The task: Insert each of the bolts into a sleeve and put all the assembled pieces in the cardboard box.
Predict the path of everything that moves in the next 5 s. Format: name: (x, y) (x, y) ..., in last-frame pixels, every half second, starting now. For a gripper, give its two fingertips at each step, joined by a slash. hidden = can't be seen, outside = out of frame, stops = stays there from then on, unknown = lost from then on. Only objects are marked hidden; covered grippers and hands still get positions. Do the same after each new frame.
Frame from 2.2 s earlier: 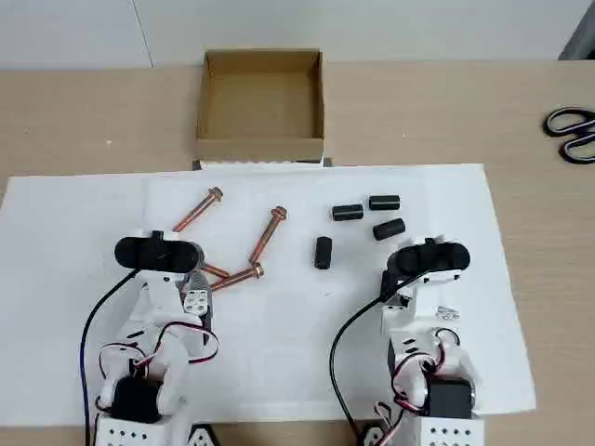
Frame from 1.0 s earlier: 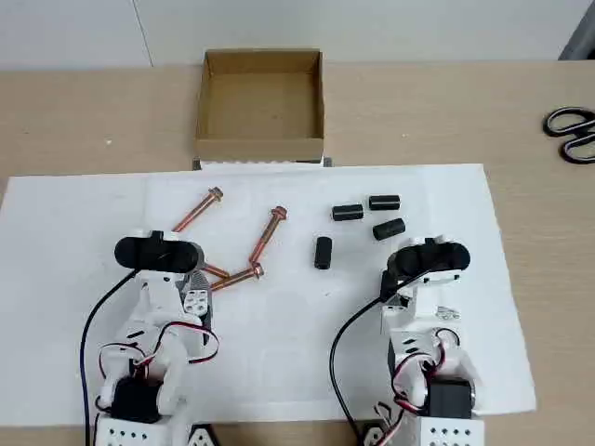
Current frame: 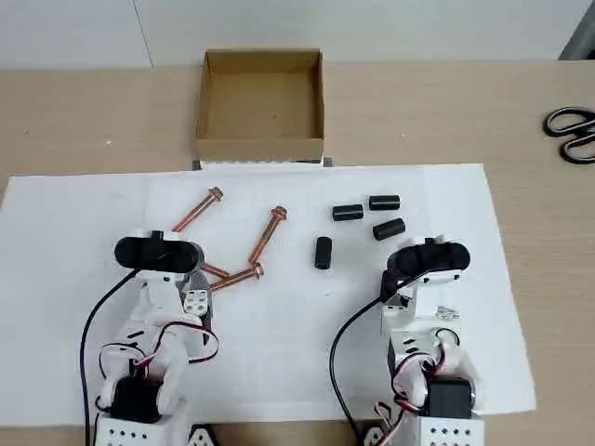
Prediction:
left gripper: (180, 247)/(190, 248) (180, 247)/(190, 248) (180, 247)/(190, 248) (182, 247)/(191, 248) (187, 243)/(197, 245) (178, 244)/(188, 246) (163, 235)/(174, 235) (161, 230)/(172, 231) (165, 235)/(177, 236) stops
right gripper: (407, 254)/(417, 253) (422, 255)/(432, 255) (436, 257)/(446, 257) (451, 260)/(461, 261) (459, 260)/(469, 263) (444, 265)/(455, 266) (425, 272)/(438, 271) (412, 275)/(431, 273) (398, 276)/(425, 273) (388, 283)/(420, 279) (383, 283)/(416, 279)

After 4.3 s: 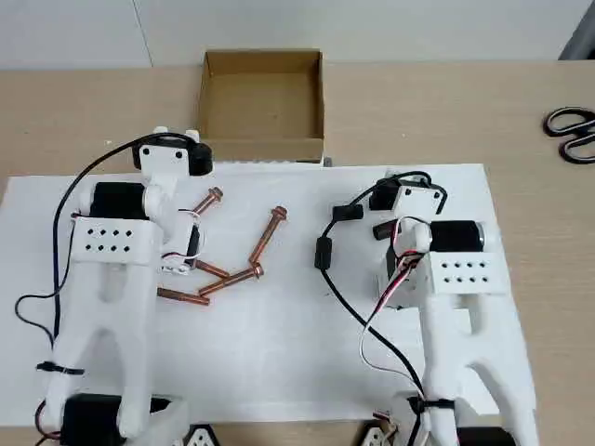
black sleeve: (389, 286) (389, 286) (389, 286) (389, 286) (389, 286) (393, 285) (415, 277) (450, 269) (455, 291) (453, 301) (453, 301)
left gripper: (167, 237)/(179, 238) (168, 237)/(180, 237) (168, 236)/(180, 237) (168, 236)/(180, 237) (168, 236)/(180, 237) (168, 236)/(180, 237) (171, 224)/(183, 225) (192, 199)/(205, 202) (253, 202)/(270, 209) (261, 210)/(283, 218) (264, 214)/(282, 221)
right gripper: (390, 283)/(421, 280) (385, 283)/(417, 279) (380, 283)/(413, 278) (377, 285)/(409, 281) (378, 288)/(404, 286) (383, 286)/(403, 286) (405, 276)/(425, 278) (440, 267)/(461, 270) (444, 289)/(466, 292) (442, 299)/(464, 302) (442, 299)/(464, 302)

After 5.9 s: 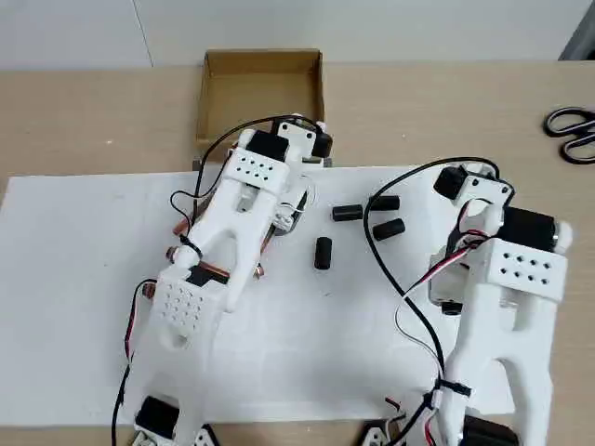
copper bolt: (270, 233) (275, 220) (262, 180) (191, 177) (177, 204) (177, 230) (215, 242) (249, 258) (258, 260) (258, 260) (249, 252)
black sleeve: (453, 301) (456, 297) (474, 274) (473, 282) hidden hidden (310, 280) (296, 284) (284, 287) (282, 290) (273, 298)
left gripper: (269, 221)/(281, 227) (273, 205)/(285, 210) (260, 165)/(272, 168) (183, 164)/(199, 167) (167, 196)/(189, 192) (153, 226)/(181, 213) (193, 235)/(220, 224) (227, 247)/(255, 241) (238, 246)/(266, 242) (238, 245)/(266, 242) (228, 237)/(255, 231)
right gripper: (442, 299)/(464, 302) (444, 295)/(467, 299) (463, 276)/(485, 279) (461, 283)/(484, 290) (407, 266)/(431, 262) (356, 279)/(378, 269) (299, 288)/(322, 277) (284, 292)/(307, 281) (272, 297)/(296, 283) (270, 300)/(293, 286) (262, 308)/(284, 294)

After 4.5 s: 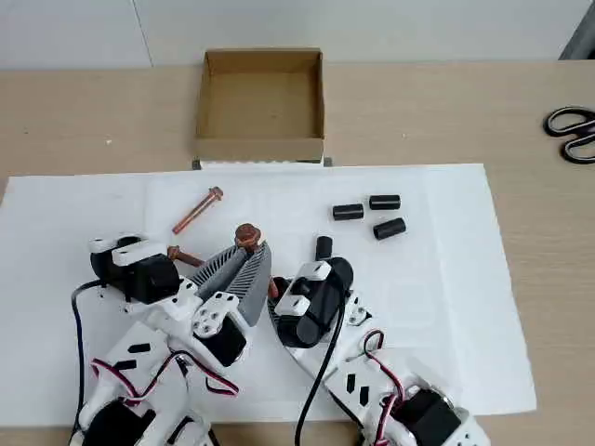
copper bolt: (258, 260) (249, 252) (252, 253) (255, 254) (255, 254) (262, 259) (262, 269) (269, 279) (275, 289) (278, 296) (281, 293)
left gripper: (238, 245)/(266, 242) (228, 237)/(255, 231) (231, 237)/(258, 232) (234, 238)/(260, 233) (234, 238)/(260, 233) (243, 244)/(269, 240) (242, 257)/(269, 253) (248, 263)/(277, 263) (255, 269)/(285, 273) (259, 269)/(291, 277) (237, 254)/(261, 261)

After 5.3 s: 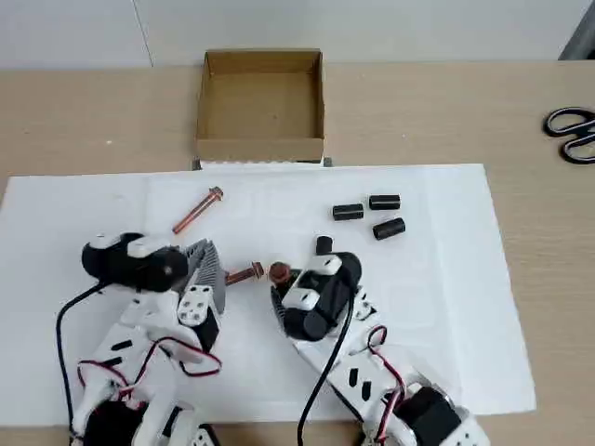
copper bolt: (286, 289) (362, 262) (383, 251) (359, 188) (331, 114) (315, 76) hidden hidden hidden hidden hidden
black sleeve: (286, 288) (362, 261) (382, 250) (359, 187) (330, 112) (315, 75) hidden hidden hidden hidden hidden
left gripper: (204, 240)/(212, 242) (181, 247)/(191, 248) stops
right gripper: (273, 293)/(297, 282) (349, 263)/(373, 256) (364, 248)/(393, 247) (345, 189)/(369, 185) (320, 119)/(341, 113) (303, 86)/(322, 81) (297, 95)/(315, 91) (290, 105)/(309, 101) (290, 124)/(313, 120) (293, 154)/(319, 149) (297, 191)/(325, 184)

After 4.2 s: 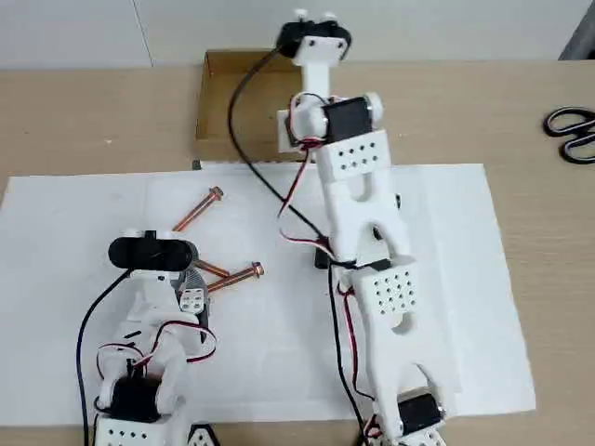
black sleeve: (323, 253) (323, 253) (323, 253) (323, 253) (323, 253) (323, 253) (326, 252) (341, 249) (397, 256) (450, 305) (452, 304)
left gripper: (177, 246)/(186, 247) (177, 246)/(186, 247) (177, 246)/(186, 247) (177, 246)/(186, 247) (177, 246)/(186, 247) (177, 246)/(186, 247) (177, 246)/(186, 247) (175, 247)/(184, 248) (168, 251)/(177, 251) (165, 247)/(174, 249) (165, 234)/(175, 237)
right gripper: (290, 132)/(315, 127) (294, 169)/(321, 163) (299, 206)/(327, 199) (303, 243)/(333, 234) (305, 251)/(334, 243) (308, 255)/(335, 248) (315, 254)/(336, 250) (330, 251)/(351, 247) (386, 256)/(408, 256) (439, 301)/(462, 308) (441, 300)/(464, 307)

